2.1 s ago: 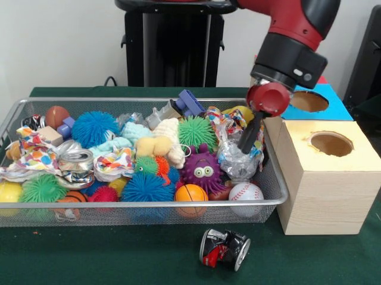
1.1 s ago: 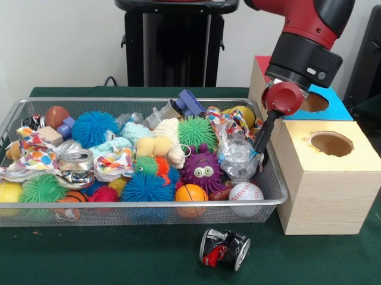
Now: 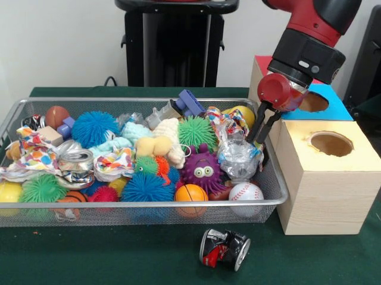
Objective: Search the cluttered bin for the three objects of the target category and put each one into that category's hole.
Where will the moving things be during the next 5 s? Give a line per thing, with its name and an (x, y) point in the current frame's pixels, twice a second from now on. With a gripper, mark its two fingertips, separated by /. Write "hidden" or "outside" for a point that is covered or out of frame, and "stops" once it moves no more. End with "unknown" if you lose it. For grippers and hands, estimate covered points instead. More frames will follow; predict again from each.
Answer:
gripper: (249, 139)/(256, 140) (246, 137)/(255, 138) (247, 138)/(255, 138) (247, 140)/(255, 140) (248, 143)/(256, 142) (248, 144)/(256, 142) (250, 146)/(257, 143) (251, 147)/(257, 144) (252, 147)/(257, 144) (253, 150)/(257, 146) (254, 153)/(258, 149)

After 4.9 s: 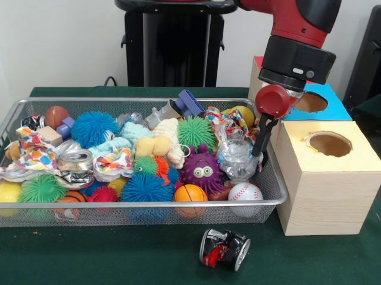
gripper: (254, 153)/(258, 149) (252, 153)/(256, 149) (242, 144)/(253, 142) (226, 126)/(241, 124) (238, 123)/(251, 120) (242, 125)/(251, 122) (247, 126)/(252, 122) (250, 127)/(253, 122) (266, 129)/(257, 121) (274, 131)/(255, 124) (262, 136)/(239, 131)

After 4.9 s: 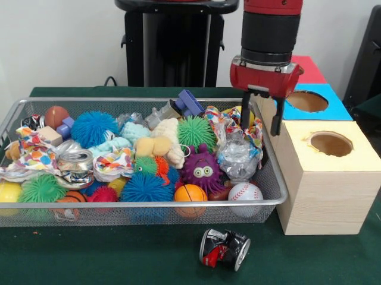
crushed clear plastic bottle: (238, 157) (238, 157) (238, 157) (238, 157) (238, 157) (238, 157) (231, 156) (218, 156) stops
white baseball: (246, 199) (246, 199) (246, 199) (246, 199) (246, 199) (246, 199) (236, 198) (243, 199) stops
gripper: (266, 133)/(243, 128) (246, 145)/(221, 141) (218, 148)/(193, 147) (234, 144)/(216, 151) (256, 143)/(246, 155) (261, 148)/(253, 160) (250, 154)/(244, 165) (233, 151)/(227, 162) (213, 135)/(206, 144) (209, 128)/(201, 136) (208, 127)/(200, 136)

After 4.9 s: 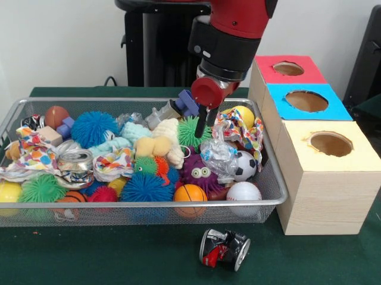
crushed clear plastic bottle: (219, 156) (219, 156) (220, 156) (223, 159) (225, 161) (226, 162) (226, 162) (226, 162) (225, 164) stops
crumpled polka-dot paper: (239, 132) (239, 132) (240, 132) (241, 131) (243, 131) (249, 130) (251, 129) (250, 130) (239, 136) (234, 138) (233, 138)
gripper: (208, 128)/(200, 137) (202, 122)/(194, 132) (205, 120)/(197, 130) (215, 126)/(203, 136) (225, 126)/(210, 136) (243, 124)/(229, 136) (248, 123)/(234, 134) (244, 123)/(230, 134) (237, 133)/(221, 144) (222, 147)/(205, 158) (217, 154)/(200, 166)

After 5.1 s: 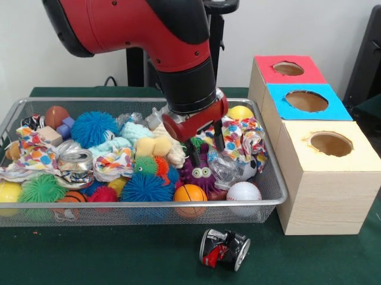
crumpled polka-dot paper: (233, 138) (237, 135) (241, 133) (241, 133) (239, 134) (236, 133) (236, 132) (239, 131) stops
gripper: (217, 155)/(200, 167) (221, 150)/(205, 162) (225, 145)/(209, 157) (221, 146)/(206, 159) (220, 147)/(205, 159) (219, 144)/(202, 156) (225, 136)/(207, 149) (232, 132)/(215, 145) (234, 134)/(217, 147) (232, 136)/(216, 149) (237, 136)/(220, 149)

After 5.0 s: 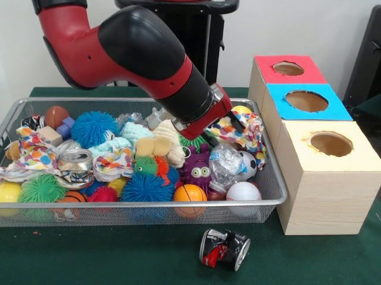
crushed clear plastic bottle: (227, 166) (227, 167) (222, 170) (218, 177) (215, 184) (215, 178) (221, 156) (269, 104) (312, 54) (283, 38) (263, 40)
crumpled polka-dot paper: (240, 132) (240, 132) (237, 134) (230, 135) (226, 135) stops
gripper: (237, 136)/(221, 149) (240, 137)/(224, 151) (236, 154)/(219, 168) (231, 172)/(213, 186) (217, 186)/(215, 187) (212, 181)/(210, 183) (219, 149)/(218, 150) (263, 100)/(261, 101) (309, 50)/(307, 51) (284, 30)/(282, 30) (258, 36)/(256, 36)

